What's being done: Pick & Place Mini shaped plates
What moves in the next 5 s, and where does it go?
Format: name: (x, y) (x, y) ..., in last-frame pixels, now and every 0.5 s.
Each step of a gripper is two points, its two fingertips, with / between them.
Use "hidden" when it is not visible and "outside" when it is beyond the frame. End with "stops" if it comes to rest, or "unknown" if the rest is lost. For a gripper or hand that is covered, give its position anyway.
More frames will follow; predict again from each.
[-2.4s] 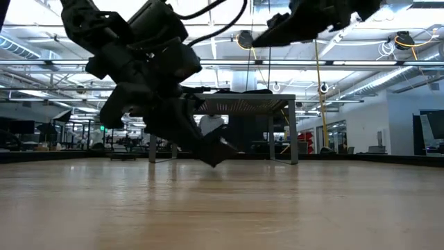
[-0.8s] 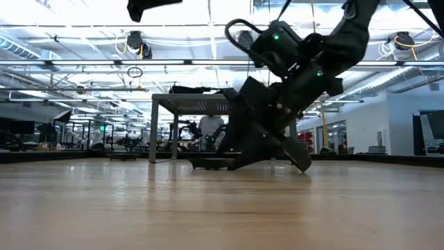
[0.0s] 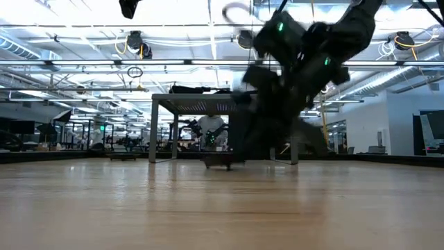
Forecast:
black mini plate: (221, 162) (227, 78) (232, 61) (229, 75) (227, 79) (226, 81) (225, 84) (225, 87) (226, 92) stops
robot's left gripper: outside outside outside outside outside outside outside outside outside (118, 65)/(123, 63) (105, 110)/(115, 112)
robot's right gripper: (232, 158)/(232, 158) (232, 43)/(232, 43) (230, 61)/(230, 61) (229, 75)/(229, 75) (232, 80)/(232, 80) (230, 75)/(230, 75) (229, 81)/(229, 81) (228, 83)/(228, 83) (230, 78)/(229, 73) (231, 39)/(231, 34) (242, 1)/outside

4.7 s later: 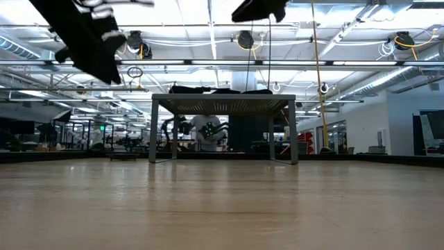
robot's left gripper: (114, 83)/(122, 82) (104, 126)/(115, 127) (113, 154)/(123, 154) (114, 159)/(124, 159) (117, 160)/(118, 160) (121, 128)/(122, 128) (105, 132)/(108, 132) (111, 141)/(111, 146) (117, 144)/(115, 150) (122, 156)/(121, 162) (120, 166)/(121, 167)
robot's right gripper: (232, 21)/(233, 18) (249, 1)/(249, 1) (252, 19)/(252, 16) (254, 26)/(253, 23) stops

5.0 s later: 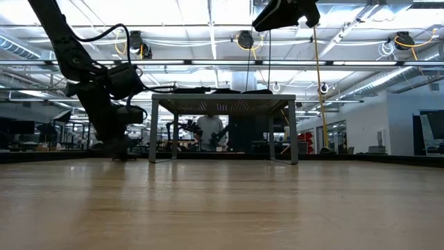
black mini plate: (124, 157) (127, 153) (156, 153) (184, 154) (207, 153) (213, 161) (213, 165) (213, 165) (214, 137) (229, 60) (240, 51)
robot's left gripper: (121, 166)/(121, 166) (124, 145)/(125, 145) (127, 126)/(127, 125) (164, 133)/(164, 134) (204, 162)/(204, 162) (211, 113)/(214, 115) (200, 16)/outside outside outside outside (178, 15)/(185, 14)
robot's right gripper: (256, 29)/(254, 26) (256, 29)/(254, 26) (256, 29)/(254, 26) (253, 19)/(251, 20) (263, 42)/(259, 44) (265, 76)/(260, 79) (217, 139)/(216, 135) (206, 174)/(208, 167) (208, 162)/(208, 162) (223, 37)/(223, 37) (238, 50)/(238, 50)

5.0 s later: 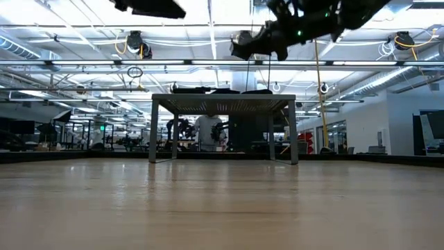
black mini plate: (241, 50) (227, 71) (227, 78) (226, 81) (226, 85) stops
robot's left gripper: (180, 13)/(186, 10) (168, 24)/(179, 27) (168, 25)/(179, 28) (168, 24)/(178, 28) (168, 24)/(178, 28) (162, 24)/(173, 29) stops
robot's right gripper: (238, 48)/(238, 48) (226, 69)/(226, 69) (227, 77)/(227, 77) (223, 84)/(223, 84) (224, 87)/(223, 84) (229, 81)/(227, 76) (229, 83)/(228, 79) (226, 82)/(226, 79) (227, 84)/(227, 81) stops

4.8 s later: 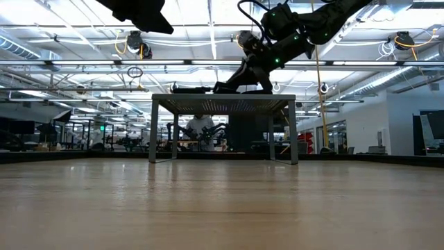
robot's left gripper: (162, 24)/(173, 30) (162, 24)/(173, 30) (162, 24)/(173, 30) outside/(156, 2) outside outside outside (124, 28)/(132, 18) (105, 72)/(116, 70) (102, 83)/(113, 76) (113, 91)/(122, 82)
robot's right gripper: (227, 83)/(227, 83) (228, 84)/(228, 84) (229, 87)/(228, 84) (245, 55)/(245, 50) (290, 23)/(292, 20) (301, 48)/(302, 48) (319, 54)/(320, 56) (323, 53)/(323, 55) (320, 65)/(321, 66) stops

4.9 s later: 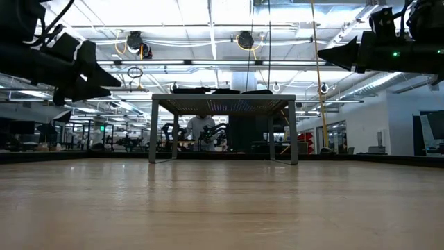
robot's left gripper: (113, 91)/(122, 82) (113, 92)/(122, 84) (113, 92)/(122, 84) (110, 80)/(117, 69) (104, 68)/(110, 54) stops
robot's right gripper: (320, 65)/(321, 67) (320, 65)/(321, 67) (326, 52)/(326, 54) (340, 28)/(341, 32) (347, 21)/(348, 24) stops

